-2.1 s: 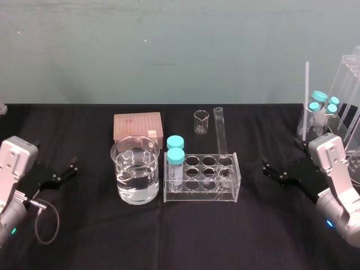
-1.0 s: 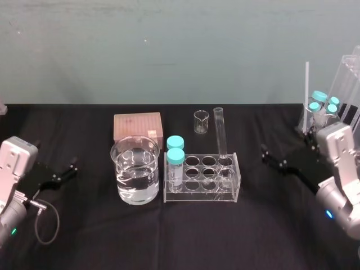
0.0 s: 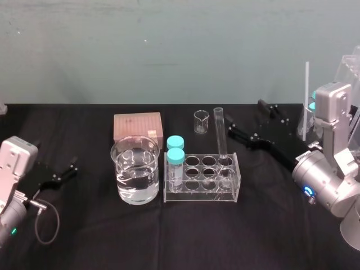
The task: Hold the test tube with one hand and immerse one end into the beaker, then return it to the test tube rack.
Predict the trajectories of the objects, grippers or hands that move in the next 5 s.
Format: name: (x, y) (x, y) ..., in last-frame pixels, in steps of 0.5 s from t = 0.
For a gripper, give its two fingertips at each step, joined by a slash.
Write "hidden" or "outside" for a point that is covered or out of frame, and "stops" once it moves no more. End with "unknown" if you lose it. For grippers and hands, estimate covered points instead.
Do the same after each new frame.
glass test tube: (222, 142) (222, 142) (222, 142) (222, 142) (222, 142) (223, 141) (223, 141) (224, 138) (227, 124) (234, 89) (245, 50)
robot's right gripper: (225, 116)/(256, 102) (216, 129)/(245, 115) (209, 130)/(236, 117) (203, 130)/(230, 116) (205, 128)/(228, 116) (212, 125)/(223, 119) (215, 124)/(221, 121) (217, 118)/(223, 115) (222, 104)/(228, 101) (228, 65)/(236, 62) (245, 15)/(253, 11)

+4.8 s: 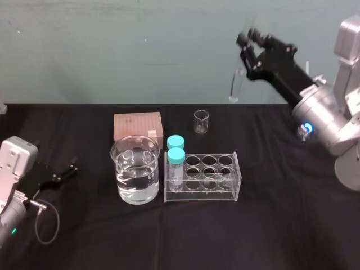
glass test tube: (242, 60) (249, 36) (248, 41) (246, 47) (244, 55) (202, 66) (147, 83) (145, 108) (140, 121) (136, 127) (135, 132)
robot's right gripper: (239, 33)/(247, 29) (249, 2)/outside (246, 15)/(254, 12) (243, 21)/(251, 17) (241, 28)/(249, 24) (197, 40)/(204, 36) (141, 58)/(147, 53) (132, 93)/(138, 87) (132, 99)/(137, 94) (128, 107)/(133, 102) (126, 111)/(131, 106)

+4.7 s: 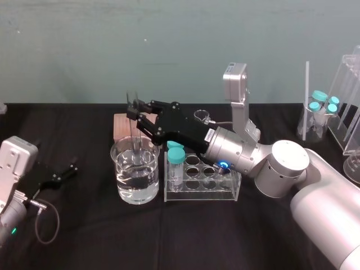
glass test tube: (134, 129) (135, 134) (136, 138) stops
robot's right gripper: (127, 109)/(131, 104) (127, 115)/(131, 109) (128, 120)/(132, 114) (128, 121)/(133, 115) (129, 121)/(133, 116) (130, 122)/(134, 117) (130, 122)/(134, 116) (130, 120)/(134, 115) stops

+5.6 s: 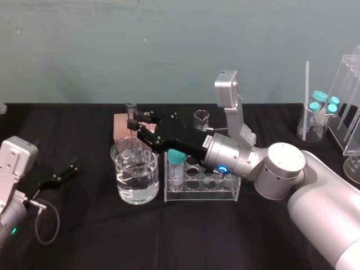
glass test tube: (136, 138) (136, 138) (136, 138) (136, 131) (140, 97) (171, 56) (218, 71) (237, 102) (237, 113) (236, 121) (233, 126)
robot's right gripper: (127, 121)/(131, 115) (127, 120)/(131, 115) (128, 121)/(132, 115) (128, 117)/(132, 112) (128, 76)/(133, 70) (166, 28)/(172, 22) (219, 48)/(226, 43) (234, 80)/(241, 76) (235, 96)/(242, 93) (234, 99)/(241, 96) (230, 104)/(236, 101)

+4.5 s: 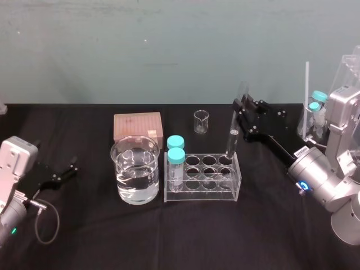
glass test tube: (236, 121) (233, 126) (231, 132) (230, 135) (227, 135) (227, 136) (228, 137) (228, 140) stops
robot's right gripper: (234, 99)/(241, 96) (230, 104)/(236, 101) (227, 109)/(233, 106) (226, 114)/(233, 111) (223, 114)/(229, 111) (222, 115)/(229, 112) (224, 116)/(230, 113) (224, 118)/(230, 116) (223, 123)/(229, 120) stops

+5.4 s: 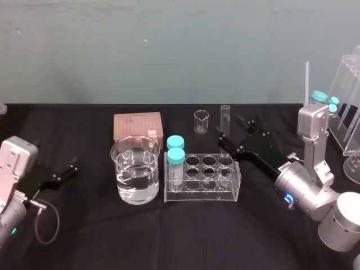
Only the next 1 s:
robot's right gripper: (215, 127)/(234, 118) (219, 111)/(247, 99) (263, 100)/(297, 91)

